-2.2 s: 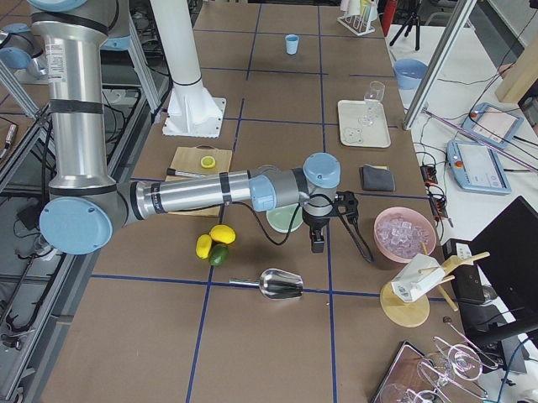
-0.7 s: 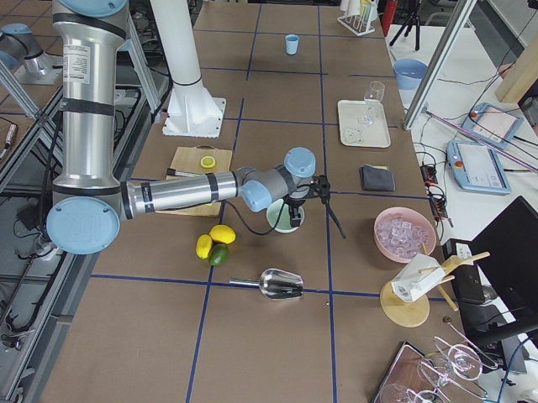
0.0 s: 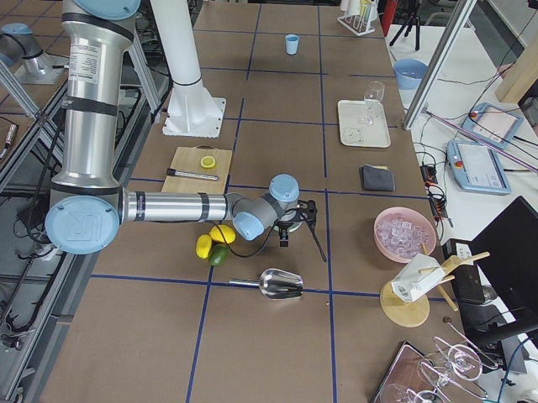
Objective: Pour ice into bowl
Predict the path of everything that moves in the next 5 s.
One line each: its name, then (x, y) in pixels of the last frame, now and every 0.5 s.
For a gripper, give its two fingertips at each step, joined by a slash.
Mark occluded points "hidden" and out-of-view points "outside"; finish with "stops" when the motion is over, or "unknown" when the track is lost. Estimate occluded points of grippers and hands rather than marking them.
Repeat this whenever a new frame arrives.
pale green bowl: (284, 217) (286, 213) (288, 189) (290, 149) (292, 109) (292, 100) stops
robot's left gripper: outside/(307, 1) outside/(307, 1) outside/(307, 1) outside/(308, 1) outside/(308, 5) (317, 4)/(308, 9) (312, 9)/(306, 15) (297, 13)/(294, 17) (291, 19)/(289, 24) (286, 27)/(284, 32) (282, 33)/(281, 40)
robot's right gripper: (283, 221)/(283, 242) (285, 226)/(286, 238) (293, 197)/(292, 198) (292, 138)/(291, 139) (284, 105)/(283, 106) (285, 106)/(284, 107) (291, 98)/(286, 106) (299, 85)/(290, 100) (304, 92)/(296, 107) (311, 91)/(303, 108) (315, 87)/(307, 104)

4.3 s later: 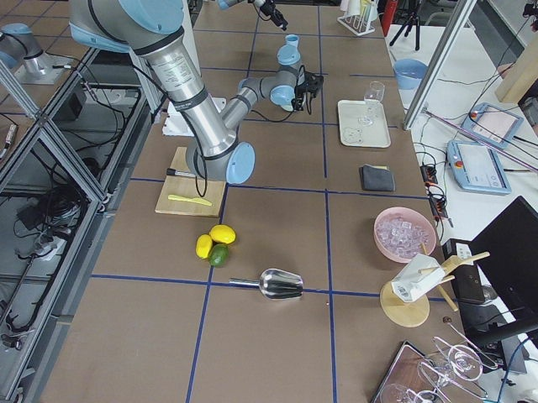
robot's left gripper: (287, 25)/(286, 30) (282, 32)/(281, 38) (284, 36)/(283, 44) (286, 41)/(286, 49) (291, 39)/(291, 47) (294, 41)/(294, 49) (296, 42)/(297, 49) (298, 43)/(298, 50) (304, 40)/(302, 48) (305, 39)/(301, 50) (305, 56)/(301, 69)
robot's right gripper: (309, 92)/(301, 109) (314, 88)/(306, 105) (316, 85)/(308, 102) (316, 83)/(308, 100) (316, 83)/(308, 100) (316, 83)/(308, 101) (316, 83)/(308, 100) (317, 82)/(309, 100) (318, 83)/(310, 101) (321, 91)/(312, 110) (322, 95)/(313, 114)

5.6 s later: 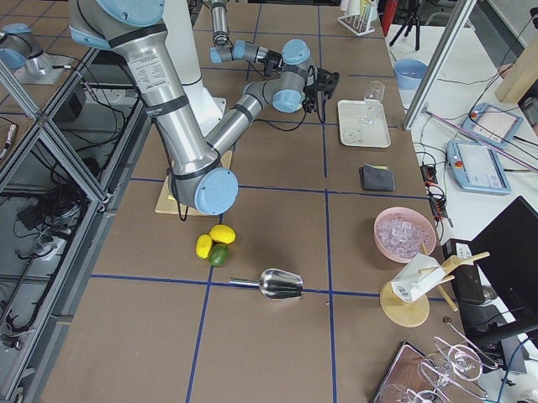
robot's left gripper: (305, 64)/(300, 76) (304, 65)/(301, 73) (303, 67)/(300, 73) (302, 65)/(299, 72) (303, 52)/(300, 65) (303, 49)/(301, 63) (302, 47)/(300, 61) (301, 45)/(299, 58) (299, 47)/(296, 59) (297, 45)/(295, 54) (300, 40)/(299, 48)

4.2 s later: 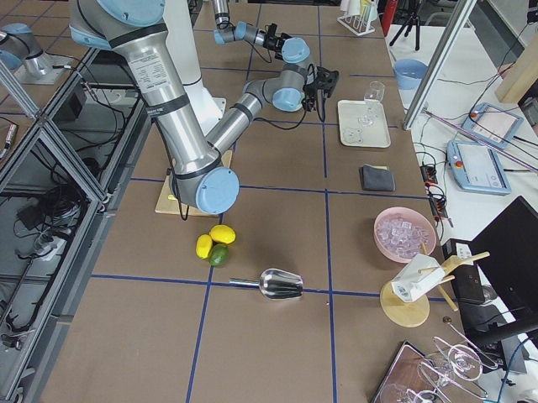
robot's left gripper: (298, 47)/(295, 57) (298, 42)/(297, 50) (302, 39)/(301, 48) (303, 42)/(303, 50) (302, 44)/(303, 51) (304, 44)/(305, 50) (304, 43)/(305, 50) (303, 44)/(304, 50) (303, 43)/(304, 50) (302, 40)/(303, 50) (298, 38)/(297, 48)

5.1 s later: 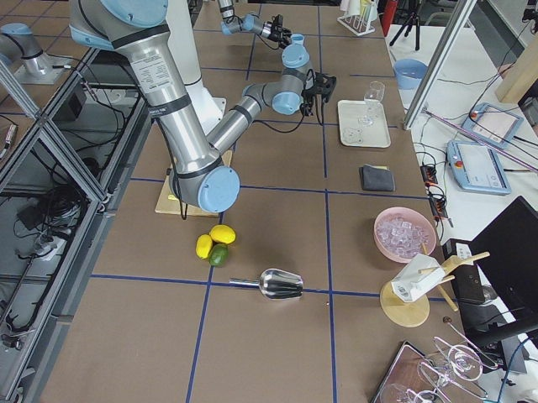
pale green bowl: (292, 101) (292, 101) (292, 101) (292, 101) (292, 101) (292, 101) (292, 101) (295, 100) (301, 98) (295, 137) (288, 181)
robot's left gripper: (297, 38)/(296, 49) (289, 38)/(284, 48) (279, 37)/(271, 46) (287, 21)/(276, 30) (306, 12)/(298, 20) (316, 6)/(309, 13) stops
robot's right gripper: (320, 94)/(311, 114) (320, 92)/(311, 112) (320, 92)/(312, 111) (312, 94)/(304, 113) (297, 97)/(291, 114) (290, 99)/(285, 114) (291, 102)/(287, 113) (290, 105)/(290, 106) (295, 108)/(294, 109) (299, 145)/(298, 146) (287, 195)/(286, 196)

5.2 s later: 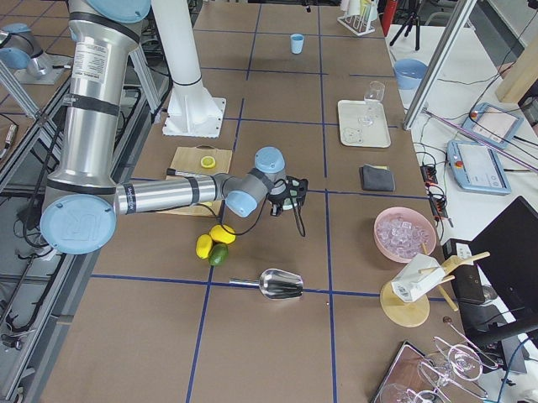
pale green bowl: (285, 199) (285, 204) (284, 210) hidden hidden hidden (284, 210) stops
robot's left gripper: (315, 4)/(309, 12) (315, 4)/(309, 12) (315, 4)/(309, 12) (317, 2)/(311, 10) (316, 1)/(311, 9) outside outside outside outside outside outside
robot's right gripper: (281, 208)/(281, 209) (281, 220)/(281, 221) (285, 213)/(283, 221) (294, 214)/(289, 237) (308, 236)/(307, 263) (311, 238)/(314, 266) (306, 235)/(310, 263) (303, 236)/(307, 264) (305, 233)/(308, 261) (305, 234)/(308, 262) (302, 235)/(304, 263)

